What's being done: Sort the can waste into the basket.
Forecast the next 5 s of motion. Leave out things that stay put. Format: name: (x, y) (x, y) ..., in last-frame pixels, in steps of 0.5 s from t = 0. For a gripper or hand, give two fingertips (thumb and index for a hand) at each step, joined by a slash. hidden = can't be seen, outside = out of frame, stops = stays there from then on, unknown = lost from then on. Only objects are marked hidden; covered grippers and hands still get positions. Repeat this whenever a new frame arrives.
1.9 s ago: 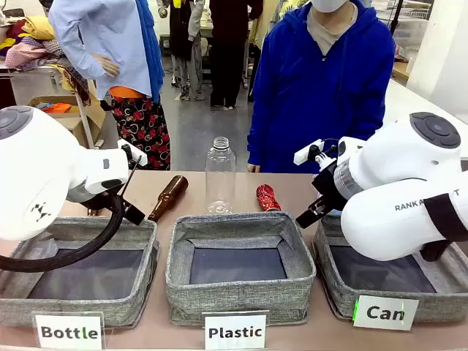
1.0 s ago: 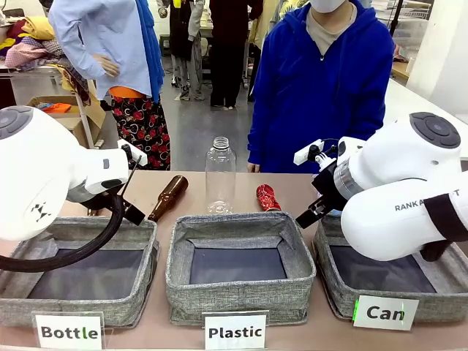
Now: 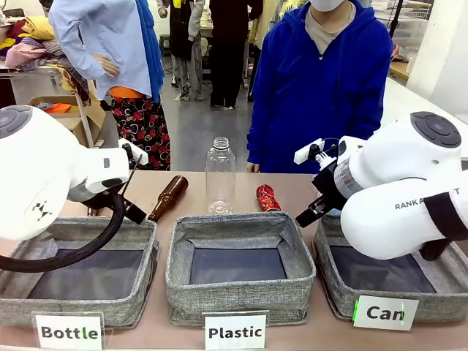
large clear plastic bottle: (220, 178) (220, 178) (220, 178) (220, 178) (220, 178) (220, 178) (220, 178) (220, 177) (223, 180) (241, 193) (264, 245)
hand on the left: (257, 173)/(252, 177) (255, 173)/(249, 177) (252, 173)/(247, 177) (248, 168)/(244, 171) (243, 159)/(239, 161) (239, 156)/(230, 156) (238, 178)/(208, 169) (237, 190)/(201, 181) (238, 195)/(206, 193) (251, 196)/(219, 203) (263, 220)/(235, 224)
robot's left gripper: (143, 222)/(117, 205) (172, 197)/(146, 188) (61, 161)/(64, 169) outside (11, 116)/(16, 147) outside stops
robot's right gripper: (322, 205)/(298, 222) (321, 189)/(294, 191) (412, 182)/(410, 164) outside outside outside outside (401, 174)/(370, 154) (374, 172)/(341, 160) (335, 173)/(305, 166) (431, 192)/(411, 178)

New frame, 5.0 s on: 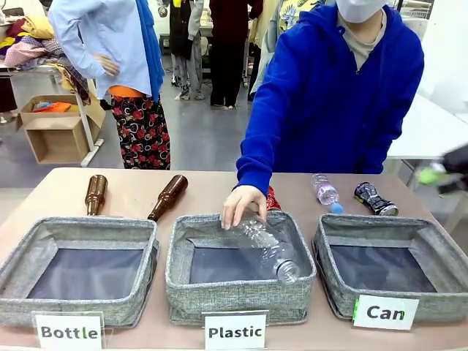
large clear plastic bottle: (264, 245) (257, 252) stops
small plastic bottle with blue cap: (326, 193) (326, 193) (326, 193) (326, 193) (326, 193) (326, 193) (326, 193) (324, 186) (309, 192) (293, 224) (279, 248)
hand on the left: (263, 220)/(235, 224) (237, 178)/(229, 186) (238, 170)/(234, 170) (238, 175)/(233, 178) (241, 176)/(235, 180) (243, 177)/(238, 180) (246, 176)/(241, 180) (249, 174)/(245, 178) (244, 174)/(240, 178) (239, 174)/(236, 177) (237, 174)/(233, 178)
hand on the right: outside outside outside outside outside outside (314, 170)/(323, 177) (309, 176)/(323, 181) (297, 178)/(309, 181) (276, 202)/(291, 214) (280, 174)/(284, 185)
robot's right gripper: (431, 192)/(411, 178) outside outside (458, 185)/(444, 166) (348, 168)/(318, 160) (310, 165)/(279, 160) (288, 169)/(258, 165) (384, 182)/(341, 183) outside outside outside

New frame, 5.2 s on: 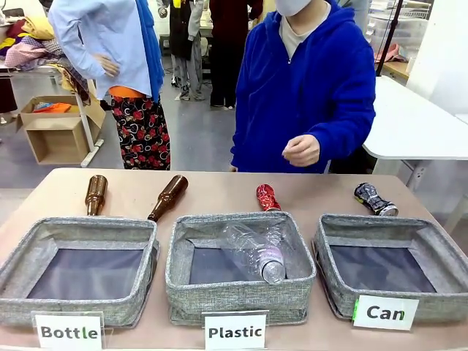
brown glass bottle: (96, 197) (96, 197) (96, 197) (96, 197) (96, 197) (96, 197) (96, 197) (96, 197) (95, 197) (93, 203) (90, 213)
hand on the left: (236, 175)/(232, 178) (234, 175)/(229, 179) (232, 175)/(227, 179) (235, 175)/(230, 179) (241, 174)/(236, 178) (240, 172)/(233, 174) (198, 158)/(195, 161) (142, 161)/(133, 163) (115, 184)/(94, 183) (105, 191)/(82, 197) (95, 186)/(78, 203)
robot's right gripper: outside (426, 189)/(388, 178) (350, 162)/(315, 160) (299, 168)/(266, 168) (280, 178)/(250, 179) (281, 178)/(251, 179) (279, 186)/(251, 184) (282, 197)/(255, 197) (284, 203)/(257, 203) (279, 202)/(261, 203) (273, 204)/(269, 204)

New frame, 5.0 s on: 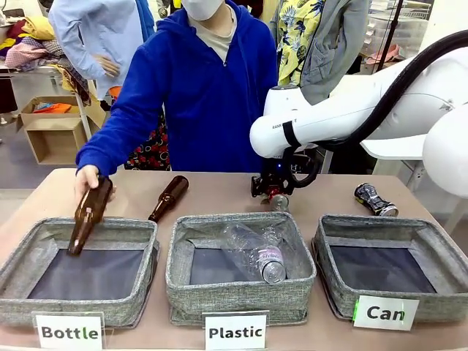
crushed red can: (275, 196) (285, 186) (308, 176) (355, 187) (391, 216) (409, 234) (412, 236) (392, 255) (378, 270) stops
brown glass bottle: (90, 213) (97, 265) (100, 277) (102, 278) (93, 272) (86, 268) stops
hand on the left: (95, 186)/(78, 203) (105, 225)/(83, 243) (108, 210)/(86, 226) (135, 158)/(126, 169) (204, 173)/(199, 177) outside outside outside (203, 175)/(194, 178) (189, 178)/(180, 182) (174, 181)/(166, 186)
robot's left gripper: outside outside outside outside/(1, 142) outside outside outside outside stops
robot's right gripper: (273, 204)/(269, 204) (271, 202)/(270, 202) (294, 184)/(294, 184) (336, 193)/(335, 193) (362, 226)/(361, 226) (389, 258)/(389, 258) (398, 245)/(390, 259) (396, 244)/(389, 256) (386, 235)/(375, 246) (384, 216)/(379, 198) (396, 174)/(417, 140)

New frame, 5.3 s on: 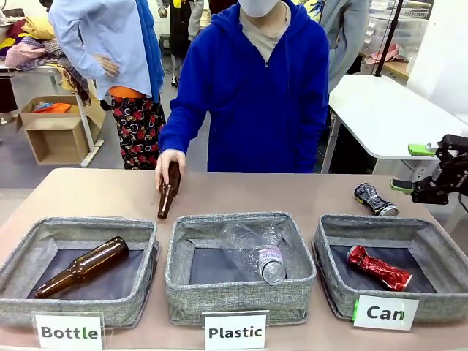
brown glass bottle: (169, 189) (152, 216) (136, 244) (119, 272) stops
hand on the left: (166, 183)/(158, 188) (162, 185)/(154, 193) (159, 188)/(150, 198) (155, 191)/(146, 203) outside outside outside outside outside outside outside
robot's left gripper: outside outside outside outside outside (39, 168)/(43, 189) (53, 161)/(58, 183) stops
robot's right gripper: (391, 183)/(408, 149) (393, 186)/(409, 152) (394, 186)/(409, 152) (407, 183)/(414, 153) (419, 164)/(394, 158) (431, 181)/(397, 181) (431, 176)/(398, 178) (407, 161)/(376, 162) (393, 184)/(364, 185) (387, 201)/(359, 201) (375, 207)/(364, 208)

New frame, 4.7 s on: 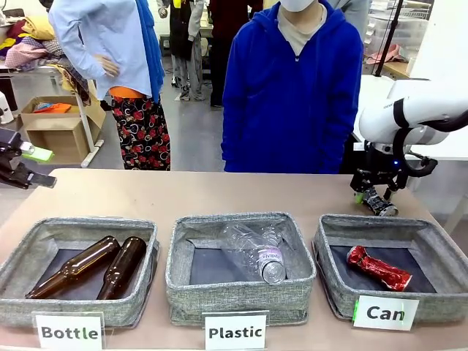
crushed black can: (375, 201) (374, 202) (372, 203) (376, 195) (382, 173) (383, 182) (382, 212) (381, 242) (378, 248) (374, 247) (371, 247)
robot's right gripper: (386, 202)/(358, 202) (371, 207)/(367, 207) (375, 207)/(364, 207) (376, 203)/(365, 203) (390, 165)/(380, 167) (384, 194)/(384, 199) (403, 213)/(412, 220) (403, 211)/(417, 222) (401, 206)/(422, 223) (385, 194)/(398, 195) (374, 152)/(382, 125)

